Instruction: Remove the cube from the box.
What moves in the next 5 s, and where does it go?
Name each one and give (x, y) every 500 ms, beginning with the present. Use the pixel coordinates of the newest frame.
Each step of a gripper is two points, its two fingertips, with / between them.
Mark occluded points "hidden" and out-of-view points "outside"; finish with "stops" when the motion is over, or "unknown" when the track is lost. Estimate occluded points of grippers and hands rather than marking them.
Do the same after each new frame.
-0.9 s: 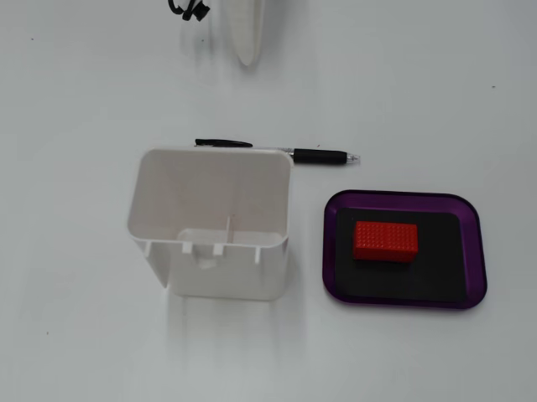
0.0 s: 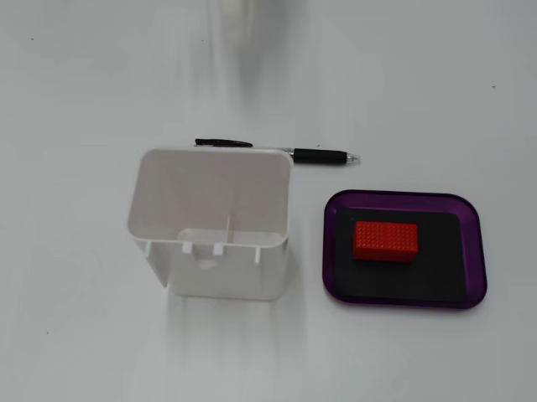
red block: (385, 241) (385, 241) (385, 241) (385, 241) (385, 241) (385, 241) (384, 228) (369, 215) (361, 209) stops
purple tray with black lining: (404, 249) (404, 249) (404, 249) (404, 249) (404, 249) (404, 249) (400, 241) (391, 236) (385, 234) stops
white robot gripper: (237, 23)/(239, 39) outside outside (415, 246)/(404, 188) (412, 270)/(404, 202) (402, 261)/(397, 196) (404, 260)/(397, 198) (398, 230)/(392, 192) (396, 214)/(384, 186) (399, 220)/(373, 180) (400, 221)/(368, 177)

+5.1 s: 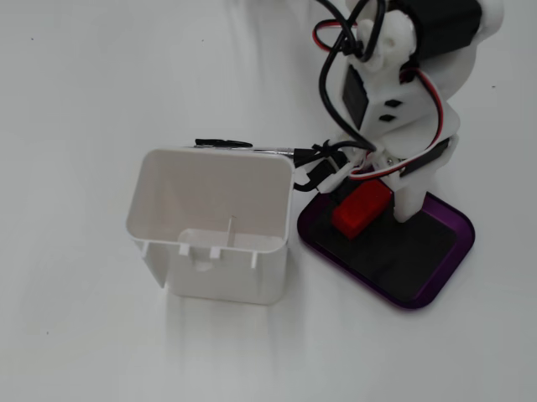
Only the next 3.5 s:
red block: (361, 208) (361, 208) (358, 205) (353, 175) (359, 96) (323, 81) (311, 83) (315, 92)
white robot gripper: (400, 221)/(368, 177) (390, 225)/(359, 180) (375, 224)/(349, 183) (370, 191)/(354, 161) (375, 115)/(359, 80) (334, 98)/(327, 68) (318, 97)/(315, 70) (318, 103)/(315, 76)

